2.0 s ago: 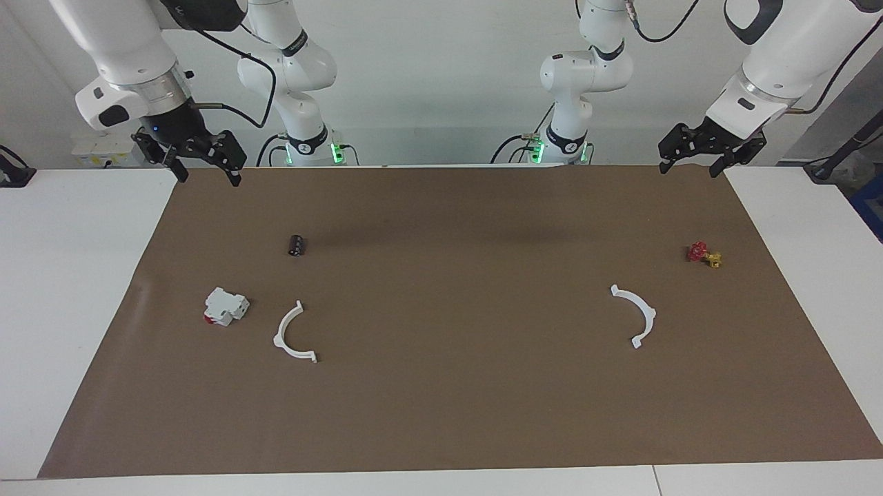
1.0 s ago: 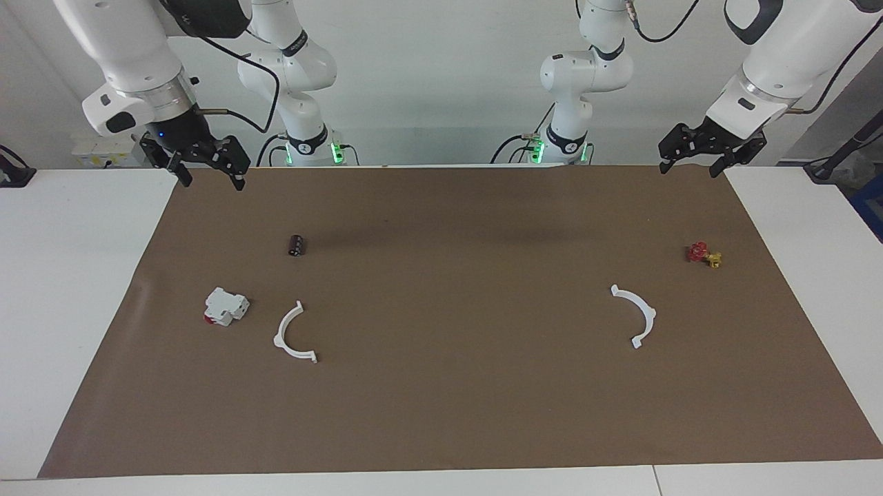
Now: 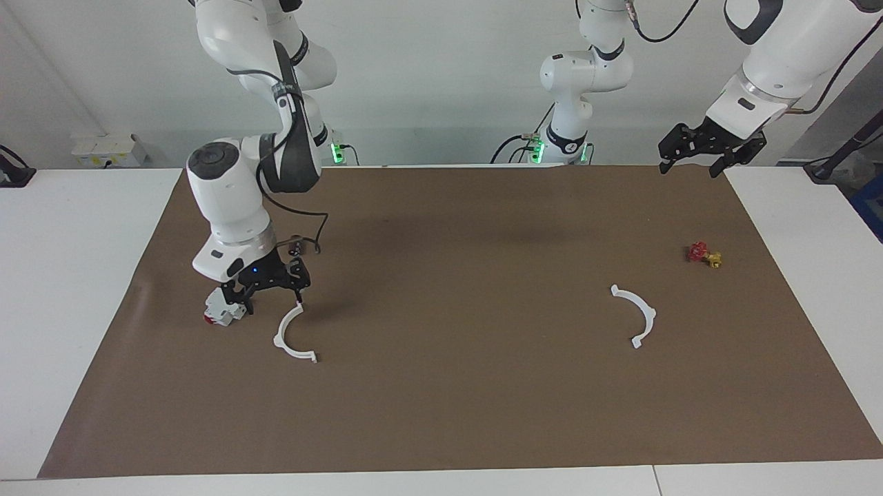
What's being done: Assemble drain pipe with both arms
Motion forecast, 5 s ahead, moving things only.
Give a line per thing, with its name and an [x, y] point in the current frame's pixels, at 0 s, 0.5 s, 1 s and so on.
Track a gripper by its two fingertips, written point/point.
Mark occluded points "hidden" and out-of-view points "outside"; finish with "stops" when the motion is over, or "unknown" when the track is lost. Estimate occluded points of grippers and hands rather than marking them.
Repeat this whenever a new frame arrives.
white half-ring pipe clamp: [292, 332] [293, 332] [296, 330] [314, 319] [395, 291] [451, 274] [466, 282] stops
robot's left gripper: [666, 169]/[713, 172] [666, 169]/[713, 172] [666, 169]/[713, 172] [666, 169]/[713, 172] [666, 169]/[713, 172] [666, 169]/[713, 172] [666, 169]/[713, 172] [664, 170]/[711, 173] [664, 181]/[711, 184] [660, 210]/[706, 212] [669, 266]/[712, 265]
robot's right gripper: [252, 309]/[297, 299] [254, 347]/[291, 331] [275, 347]/[286, 342] [293, 333]/[302, 330] [386, 292]/[395, 291] [438, 279]/[447, 278] [450, 288]/[458, 287] [448, 291]/[456, 290] [447, 292]/[455, 291] [440, 288]/[471, 285] [387, 277]/[430, 277]

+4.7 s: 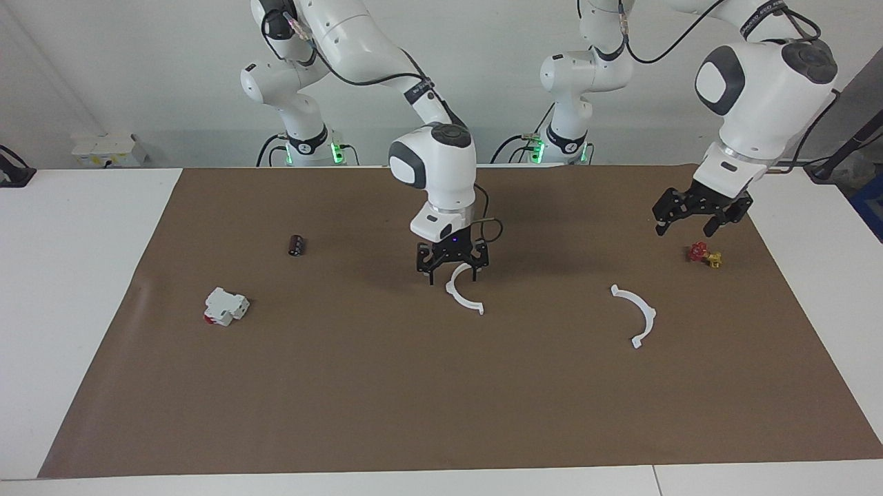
white half-ring pipe clamp: [636, 314] [636, 314] [636, 314] [636, 314] [633, 316] [613, 310] [551, 302] [505, 289] [494, 286] stops
robot's left gripper: [663, 231]/[708, 232] [666, 284]/[708, 283] [654, 310]/[694, 309] [641, 323]/[674, 321] [647, 322]/[658, 321] [640, 311]/[648, 310] [561, 305]/[569, 305] [511, 293]/[519, 293] [502, 291]/[510, 292] stops
robot's right gripper: [433, 284]/[472, 280] [347, 269]/[392, 272] [242, 244]/[289, 249] [177, 191]/[226, 196] [180, 175]/[230, 178] stops

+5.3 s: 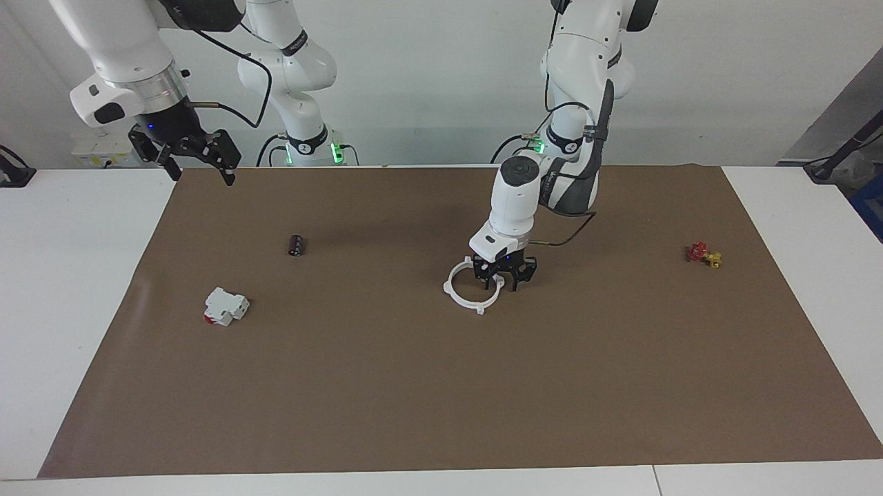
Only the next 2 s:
robot's left gripper: [489, 289]/[512, 290] [499, 278]/[537, 278] [567, 257]/[608, 258] [635, 220]/[679, 227] [664, 187]/[714, 192]

